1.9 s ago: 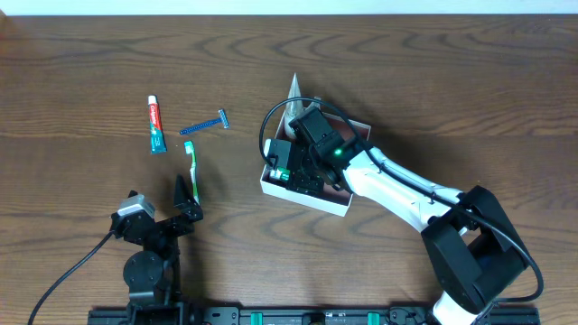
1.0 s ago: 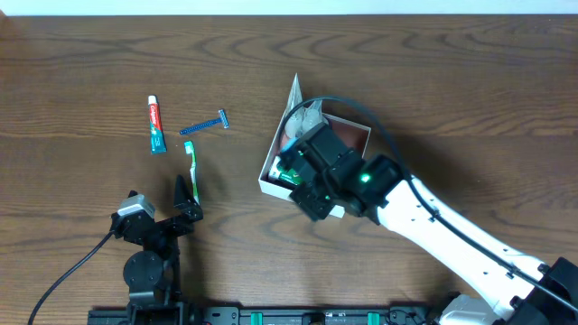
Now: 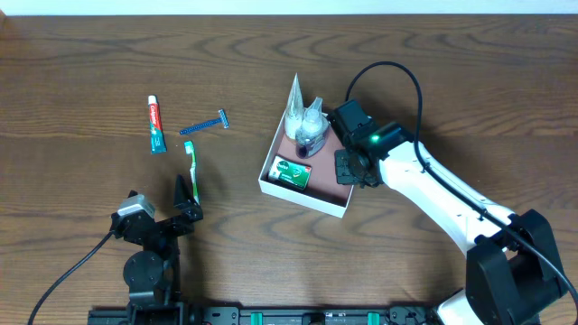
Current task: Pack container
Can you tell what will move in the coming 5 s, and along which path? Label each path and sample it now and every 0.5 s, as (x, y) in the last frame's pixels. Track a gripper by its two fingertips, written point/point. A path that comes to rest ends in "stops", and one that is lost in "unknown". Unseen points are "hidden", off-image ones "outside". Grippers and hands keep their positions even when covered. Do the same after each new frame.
white cosmetic tube: (294, 109) (288, 114) stops
red and teal toothpaste tube: (156, 125) (156, 125) (156, 125) (156, 125) (156, 125) (156, 125) (156, 125) (156, 125) (156, 125) (156, 125) (167, 119)
robot's left gripper: (136, 191)/(179, 177) (136, 191)/(179, 177) (136, 191)/(179, 177) (136, 191)/(179, 177) (136, 191)/(179, 177) (139, 185)/(185, 174) (122, 121)/(168, 108) (121, 130)/(162, 117) (124, 126)/(163, 115) (131, 128)/(169, 118) (150, 125)/(156, 123)
robot's right gripper: (353, 171)/(360, 171) (361, 159)/(361, 159) (346, 157)/(374, 151) (368, 111)/(414, 110) (479, 95)/(526, 117) (486, 96)/(532, 120) stops

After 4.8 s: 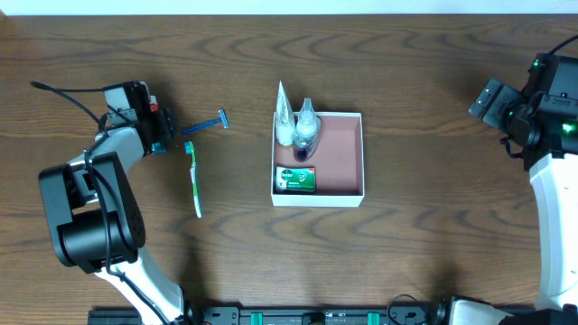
red and teal toothpaste tube: (156, 125) (184, 111) (212, 97) (248, 92) hidden hidden hidden hidden hidden hidden (330, 161)
robot's left gripper: (137, 128)/(168, 120) (153, 125)/(154, 125) (153, 94)/(154, 94) (269, 96)/(270, 96) (329, 137)/(330, 137) (330, 148)/(331, 148) (329, 151)/(330, 151) (328, 154)/(329, 155) (324, 152)/(335, 154) (338, 140)/(350, 143) (301, 113)/(316, 116)

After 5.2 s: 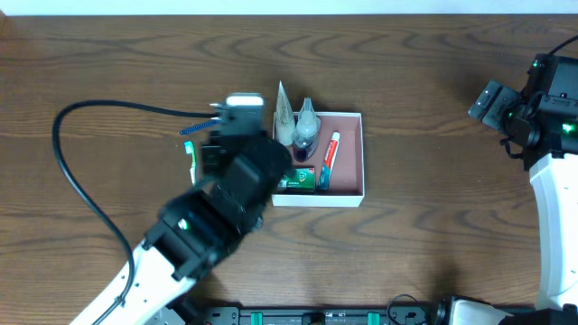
green and white toothbrush: (193, 179) (193, 179) (193, 179) (193, 179) (193, 179) (193, 179) (193, 179) (195, 146) (263, 124) (331, 130) (343, 134)
robot's left gripper: (236, 117)/(256, 118) (181, 146)/(199, 140) (182, 171)/(198, 166) (184, 174)/(200, 170) (185, 178)/(201, 175) (188, 187)/(203, 184) (195, 185)/(196, 184) (196, 167)/(196, 167) (260, 118)/(262, 118) (333, 135)/(334, 135) (338, 147)/(339, 147)

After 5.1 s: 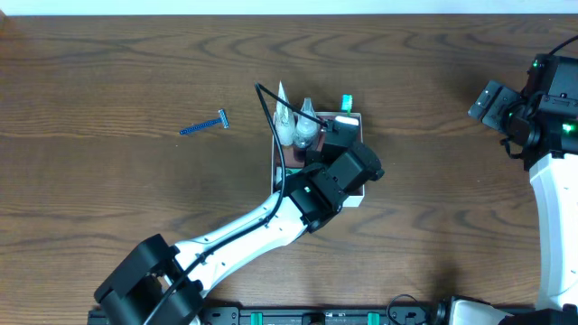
green and white toothbrush: (342, 135) (341, 140) hidden hidden (341, 162) stops
robot's left gripper: (338, 147)/(339, 148) (337, 154)/(338, 154) (335, 153)/(340, 154) (338, 145)/(344, 147) (248, 142)/(275, 146) (169, 108)/(206, 103) (180, 117)/(211, 124) (185, 117)/(215, 127) (190, 128)/(215, 137) (190, 119)/(215, 128) (197, 126)/(209, 131)

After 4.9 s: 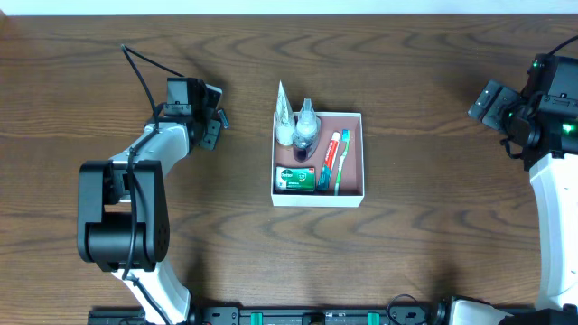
blue razor: (205, 124) (210, 135) (214, 147) (217, 159) (216, 172) (204, 178) (194, 173) stops
robot's left gripper: (194, 124)/(212, 130) (200, 130)/(210, 134) (209, 141)/(230, 148) (218, 152)/(228, 155) (220, 171)/(231, 169) (219, 174)/(229, 171) (198, 160)/(211, 157) (191, 155)/(208, 152) (196, 156)/(214, 159) (201, 157)/(218, 162) (190, 156)/(208, 161)

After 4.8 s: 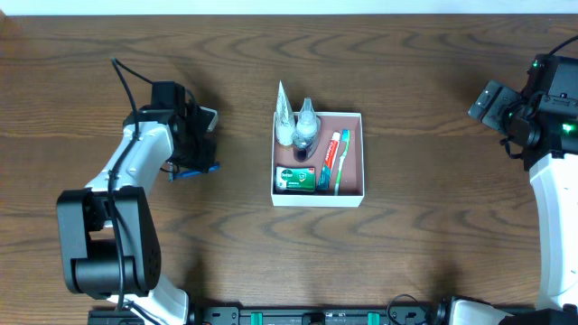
blue razor: (193, 172) (197, 174) (200, 176) (203, 179) (206, 178) (202, 178) (219, 161) (251, 132) (284, 103) hidden hidden
robot's left gripper: (194, 156)/(211, 161) (191, 160)/(209, 165) (193, 167)/(210, 172) (199, 175)/(211, 177) (202, 177)/(208, 178) (202, 178)/(208, 179) (204, 178)/(205, 178) (223, 148)/(225, 148) (289, 99)/(290, 99) (343, 128)/(344, 128) (341, 138)/(342, 139)

